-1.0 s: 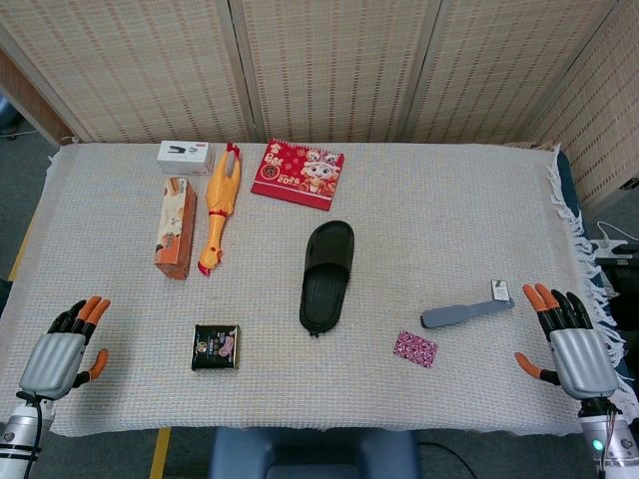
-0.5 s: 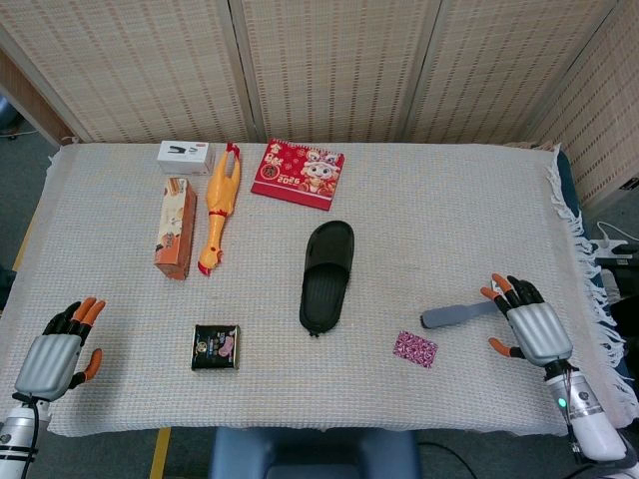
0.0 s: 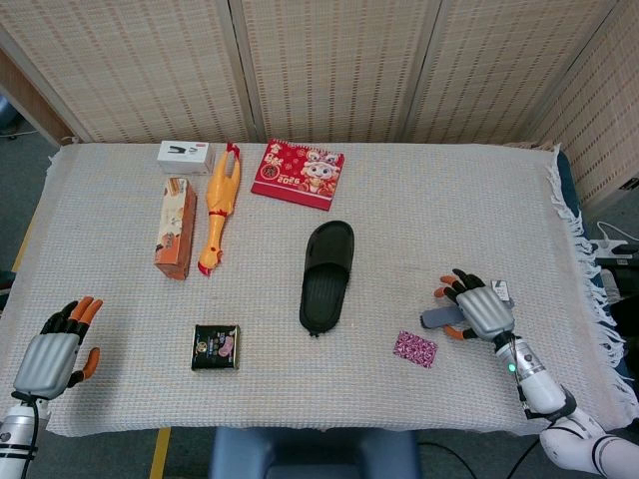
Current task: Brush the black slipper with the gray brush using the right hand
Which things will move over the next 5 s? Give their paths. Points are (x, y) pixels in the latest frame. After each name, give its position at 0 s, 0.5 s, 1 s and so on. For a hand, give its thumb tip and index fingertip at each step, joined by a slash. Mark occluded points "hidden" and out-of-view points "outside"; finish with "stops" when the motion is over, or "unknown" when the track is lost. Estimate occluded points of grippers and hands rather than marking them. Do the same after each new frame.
gray brush: (465, 313) (468, 316) (472, 314) (483, 291) (443, 261) (388, 238) (371, 250) (354, 243) (359, 245) (350, 243) (358, 247)
black slipper: (326, 276) (326, 276) (326, 276) (326, 276) (326, 276) (326, 277) (321, 279) (313, 280) stops
right robot hand: (444, 327)/(435, 293) (449, 328)/(443, 304) (452, 323)/(446, 301) (460, 296)/(460, 275) (422, 267)/(423, 246) (371, 250)/(368, 229) (355, 261)/(353, 242) (339, 256)/(336, 236) (343, 258)/(341, 237) (335, 256)/(333, 236) (343, 260)/(341, 239)

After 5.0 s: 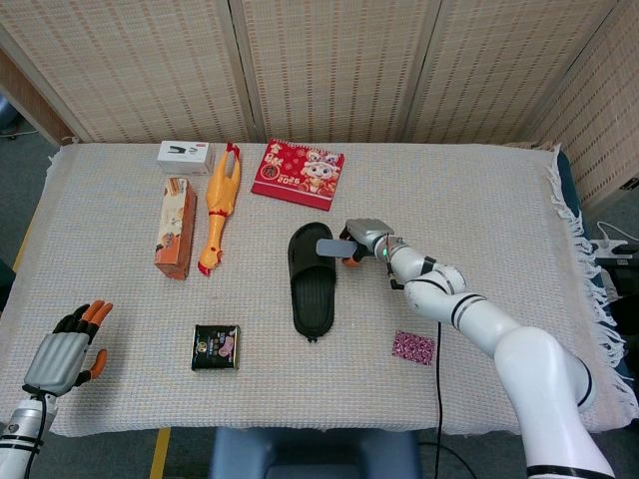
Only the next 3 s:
gray brush: (358, 247) (353, 246) (373, 249) (406, 261) (456, 285) (459, 285) (455, 261)
left robot hand: (105, 350)/(112, 304) (105, 348)/(111, 301) (107, 350)/(115, 304) (109, 352)/(118, 306) (114, 353)/(125, 308) stops
right robot hand: (343, 260)/(341, 239) (338, 260)/(336, 238) (356, 262)/(354, 241) (388, 274)/(385, 252) (435, 295)/(432, 271) (440, 294)/(433, 268) (440, 292)/(431, 235)

